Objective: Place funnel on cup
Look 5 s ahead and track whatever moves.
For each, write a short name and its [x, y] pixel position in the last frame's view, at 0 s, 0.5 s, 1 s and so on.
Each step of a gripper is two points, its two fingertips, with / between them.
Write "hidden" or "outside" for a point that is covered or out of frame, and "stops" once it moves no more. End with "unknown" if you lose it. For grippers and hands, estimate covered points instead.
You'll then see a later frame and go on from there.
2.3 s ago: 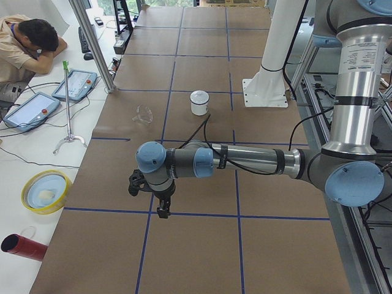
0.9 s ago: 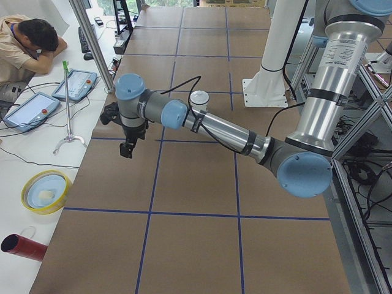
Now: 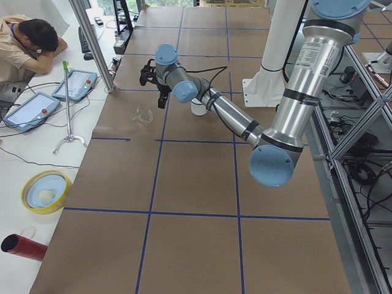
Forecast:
white round cup lid: [199, 97] [199, 97] [199, 97] [199, 97] [199, 97] [199, 97] [199, 96] [200, 95] [201, 96] [203, 98] [199, 120]
robot's left gripper: [161, 108]/[167, 92] [188, 93]/[188, 80] [199, 93]/[197, 83] [200, 97]/[198, 87] [200, 98]/[198, 87] [200, 99]/[198, 89] [200, 98]/[198, 90] [200, 96]/[199, 92] [202, 90]/[201, 86] [204, 97]/[204, 93] [199, 120]/[200, 116]

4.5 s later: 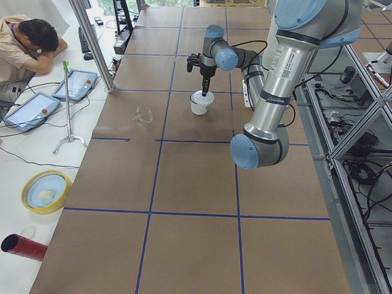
white round cup lid: [203, 97] [199, 120] [198, 126] stops
robot's left gripper: [204, 97]/[204, 93] [199, 120]/[200, 115] [198, 128]/[198, 124] [197, 128]/[198, 124] [197, 129]/[198, 125] [195, 125]/[196, 117] [181, 109]/[179, 95] [164, 98]/[155, 84] [154, 105]/[143, 93] [152, 113]/[142, 103] [147, 113]/[137, 104]

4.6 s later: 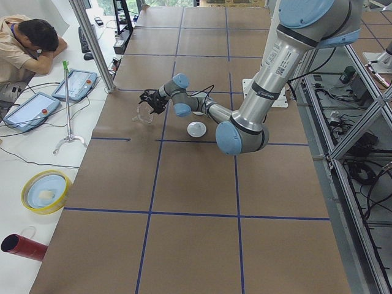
clear funnel: [143, 115] [143, 115] [143, 115] [144, 108] [144, 91] [159, 79] [180, 70] [190, 72] [194, 81] [198, 90] [199, 93]
robot's left gripper: [151, 113]/[141, 104] [145, 113]/[137, 105] [141, 111]/[137, 107] [137, 107]/[137, 107] [134, 87]/[134, 86] [154, 64]/[153, 63] [177, 56]/[177, 55] [189, 68]/[189, 68] [194, 78]/[194, 78] [197, 84]/[196, 83] [199, 90]/[199, 89]

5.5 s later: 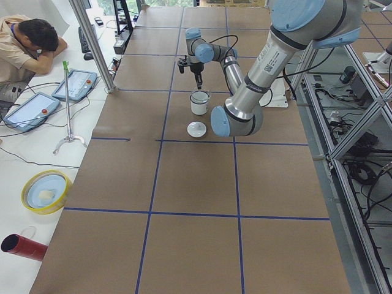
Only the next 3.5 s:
robot's left gripper: [200, 90]/[200, 89] [199, 91]/[199, 91] [198, 93]/[198, 90] [192, 85]/[191, 74] [171, 97]/[175, 84] [152, 163]/[165, 148] [179, 212]/[187, 190] [182, 216]/[189, 194]

